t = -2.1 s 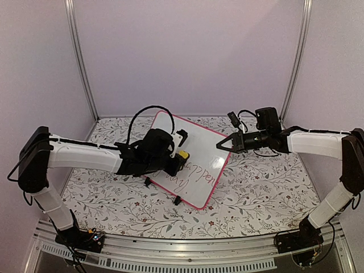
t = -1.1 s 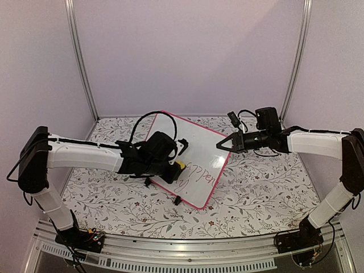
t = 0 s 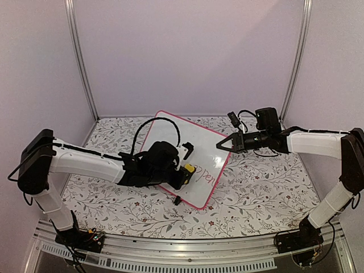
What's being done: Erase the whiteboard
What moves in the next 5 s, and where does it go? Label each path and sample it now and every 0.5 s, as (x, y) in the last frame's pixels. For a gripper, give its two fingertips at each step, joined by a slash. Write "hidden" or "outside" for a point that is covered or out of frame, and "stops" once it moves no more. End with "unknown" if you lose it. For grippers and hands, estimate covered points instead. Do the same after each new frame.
yellow and black eraser: (187, 173) (190, 172) (192, 171) (188, 177) (183, 184) (179, 189) (186, 186) (191, 182) (198, 173) (200, 170) (204, 176)
robot's left gripper: (186, 173)/(189, 175) (181, 175)/(184, 178) (190, 169)/(194, 172) (191, 170)/(194, 173) (180, 185)/(184, 187) (176, 188)/(180, 191) (184, 185)/(187, 188) (186, 184)/(189, 187) (196, 169)/(200, 172) (198, 166)/(202, 169) (202, 172)/(207, 175)

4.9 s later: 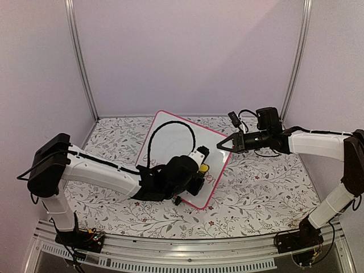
yellow and black eraser: (201, 174) (202, 180) (187, 176) (200, 171) (204, 168) (200, 163) (169, 154) (136, 151) (130, 156) (137, 151) (144, 136)
robot's left gripper: (200, 172)/(204, 174) (207, 178)/(212, 180) (175, 162)/(180, 164) (197, 163)/(202, 165) (202, 165)/(207, 167) (198, 159)/(202, 161) (167, 147)/(172, 148) (128, 145)/(133, 144) (128, 161)/(133, 161) (134, 158)/(139, 159) (141, 135)/(145, 136)

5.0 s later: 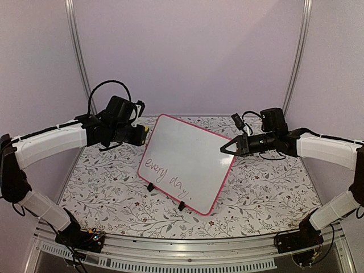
yellow and black eraser: (144, 135) (146, 148) (146, 153) (147, 154) (147, 154) (148, 155) (148, 160) (147, 165) (146, 166) (149, 155) (145, 162)
robot's left gripper: (140, 134)/(144, 135) (142, 146)/(146, 148) (143, 151)/(147, 153) (144, 152)/(147, 154) (145, 153)/(148, 154) (145, 154)/(149, 156) (146, 158)/(150, 160) (145, 165)/(148, 167) (143, 164)/(146, 166) (147, 155)/(150, 156) (144, 164)/(148, 165)

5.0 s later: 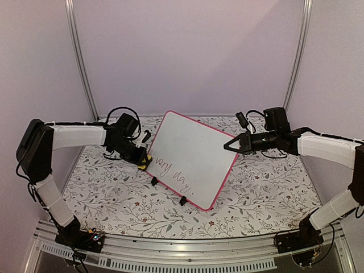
yellow and black eraser: (145, 163) (144, 160) (153, 143) (154, 148) (156, 153) (155, 160) (151, 165) (154, 144) (152, 162) (153, 165) (162, 157)
robot's left gripper: (145, 162)/(148, 163) (143, 160)/(146, 161) (151, 150)/(155, 150) (144, 175)/(148, 175) (153, 140)/(157, 140) (155, 161)/(158, 161) (149, 171)/(152, 171) (155, 146)/(159, 146) (150, 168)/(154, 168) (153, 159)/(157, 159) (163, 155)/(166, 155)

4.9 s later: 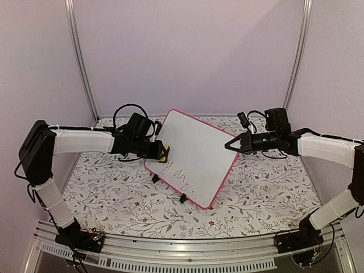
yellow and black eraser: (164, 154) (158, 166) (158, 163) (162, 159) (160, 168) (159, 166) (160, 160) (158, 166) (158, 169) (163, 169) (164, 168)
robot's left gripper: (162, 154)/(166, 154) (156, 170)/(159, 170) (153, 170)/(157, 170) (162, 159)/(166, 159) (157, 174)/(160, 174) (153, 168)/(157, 168) (162, 164)/(166, 164) (157, 176)/(160, 177) (159, 161)/(163, 161) (161, 171)/(165, 171) (153, 175)/(157, 176)

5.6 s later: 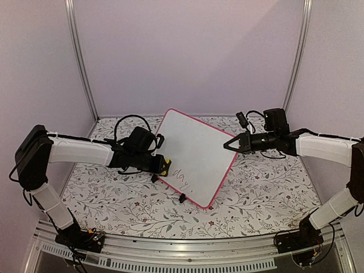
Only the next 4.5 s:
yellow and black eraser: (165, 167) (159, 179) (164, 166) (163, 172) (157, 173) (156, 169) (155, 164) (155, 160) (158, 163) (161, 166)
robot's left gripper: (164, 167)/(167, 168) (158, 179)/(161, 179) (162, 166)/(165, 166) (163, 170)/(166, 170) (154, 175)/(158, 175) (153, 161)/(157, 161) (144, 160)/(148, 160) (154, 158)/(158, 158) (157, 161)/(161, 161) (156, 164)/(160, 164)

